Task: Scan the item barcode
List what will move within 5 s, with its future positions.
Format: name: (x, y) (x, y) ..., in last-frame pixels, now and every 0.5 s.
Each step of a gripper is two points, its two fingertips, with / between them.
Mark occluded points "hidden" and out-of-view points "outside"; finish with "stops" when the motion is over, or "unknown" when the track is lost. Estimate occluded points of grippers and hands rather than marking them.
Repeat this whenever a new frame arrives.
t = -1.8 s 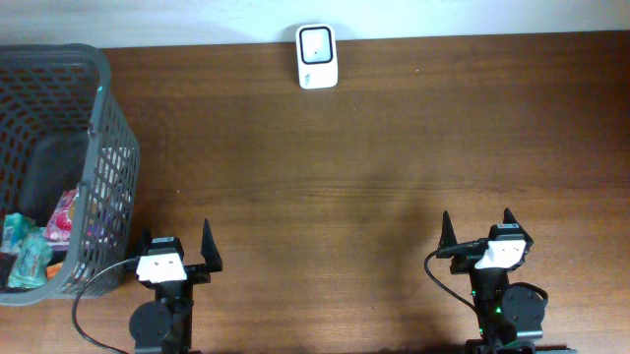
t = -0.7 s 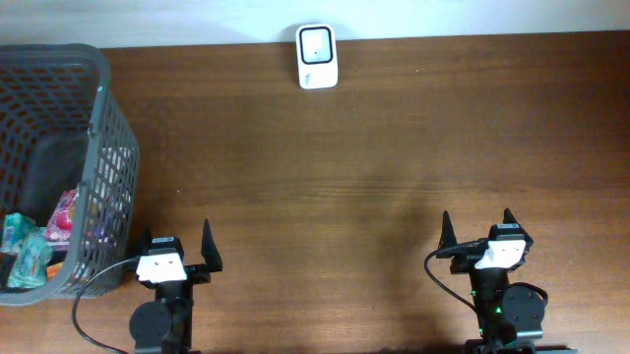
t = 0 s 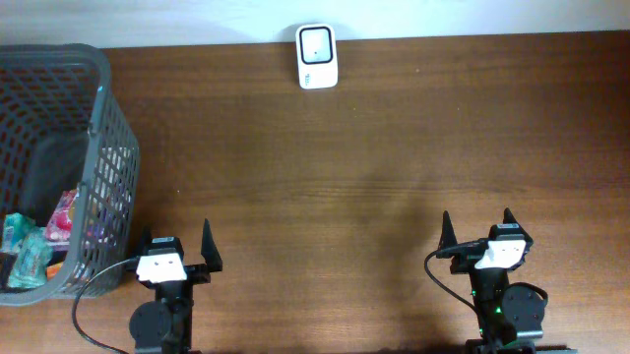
left gripper: (146, 222)/(207, 219) (146, 222)/(207, 219) (146, 222)/(207, 219) (146, 222)/(207, 219) (146, 222)/(207, 219) (146, 222)/(207, 219) (146, 222)/(207, 219) (146, 222)/(207, 219) (89, 164)/(170, 165) (18, 91)/(123, 96) (26, 98)/(106, 110)

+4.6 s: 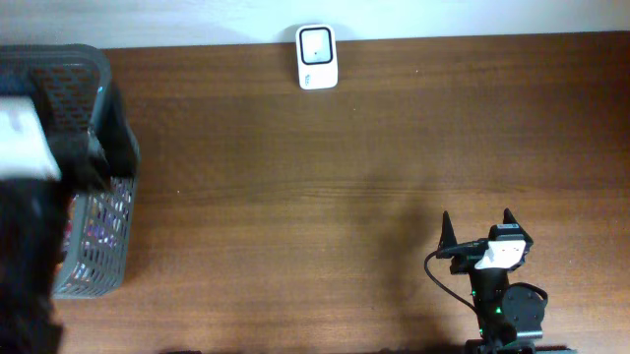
white tube with gold cap: (110, 179) (110, 179) (110, 179) (110, 179) (99, 174) (34, 119) (103, 59) (234, 82) (331, 144) (348, 156) (348, 156)
left gripper: (4, 77)/(114, 83) (32, 104)/(104, 117) (59, 130)/(94, 152) (87, 157)/(85, 187) (85, 162)/(83, 182) (39, 100)/(43, 126) (112, 40)/(99, 72) (247, 65)/(239, 93) (347, 121)/(344, 147) (313, 56)/(312, 88) (88, 42)/(106, 82)

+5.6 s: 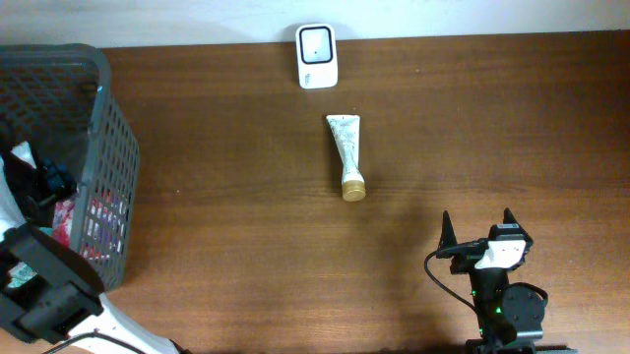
red and purple packet: (87, 227) (87, 227) (52, 156) (48, 84) (168, 64) (351, 94) (413, 149) (413, 159) stops
left gripper: (69, 179)/(57, 208) (74, 197)/(65, 220) (29, 139)/(31, 161) outside (129, 42)/(128, 66) (334, 57)/(334, 82) (416, 114)/(407, 139) (405, 85)/(398, 117) (346, 47)/(341, 83) (206, 41)/(205, 83) outside

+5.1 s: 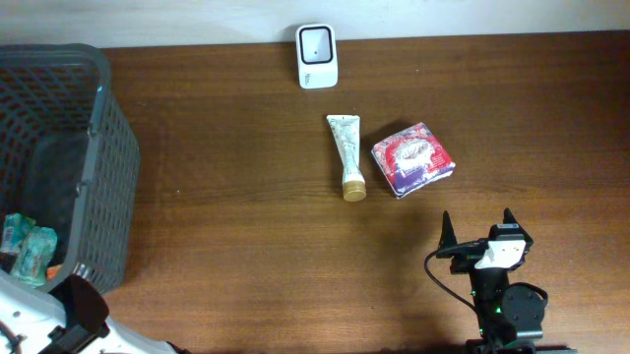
teal wipes pouch: (31, 258) (31, 258) (31, 258) hidden hidden (53, 165) (251, 94) (301, 155) (316, 176) stops
small orange tissue pack: (67, 270) (67, 270) hidden hidden (93, 265) (93, 265) hidden (93, 265) stops
left gripper: outside outside (75, 181)/(55, 210) (66, 205)/(46, 228) (55, 236)/(35, 250) (60, 148)/(52, 175) (250, 83)/(240, 108) (320, 121)/(320, 150) (195, 105)/(201, 142) (51, 107)/(59, 145) (53, 173)/(48, 202)

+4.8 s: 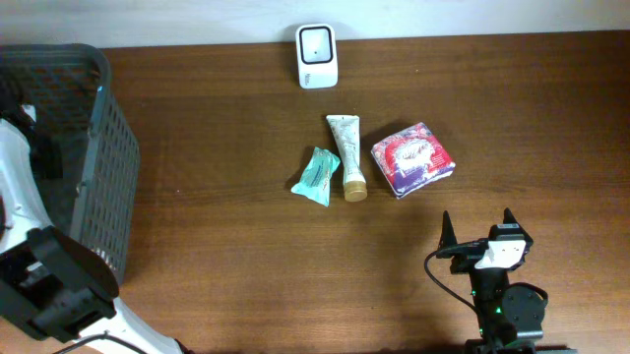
small teal tissue pack: hidden hidden hidden hidden (218, 74) (340, 148) (370, 164) stops
small orange tissue pack: (93, 265) (93, 265) (93, 265) (93, 265) hidden (93, 265) (93, 265) (93, 265) (93, 265) (94, 265) (81, 250)
left gripper: (57, 149)/(55, 179) (47, 208)/(37, 236) (41, 222)/(24, 242) (41, 148)/(41, 177) (215, 77)/(219, 110) (346, 124)/(347, 154) (330, 118)/(332, 153) (116, 107)/(127, 150) (88, 180)/(81, 212) (75, 231)/(59, 255) (70, 229)/(58, 251)

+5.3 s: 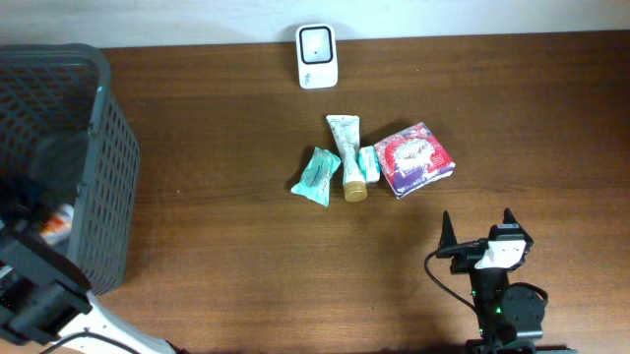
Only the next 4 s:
small orange tissue pack: (57, 224) hidden (250, 118) (285, 151) (286, 160) stops
left gripper: (55, 208)/(41, 232) outside (256, 88)/(248, 112) (293, 96)/(281, 121) (249, 36)/(245, 80) (169, 20)/(171, 71) stops
right gripper: (446, 210)/(507, 207) (446, 210)/(507, 207) (446, 210)/(507, 207) (446, 210)/(507, 207) (445, 211)/(506, 207) (440, 215)/(501, 204) (445, 211)/(513, 178) (443, 154)/(469, 123) (435, 133)/(427, 112)

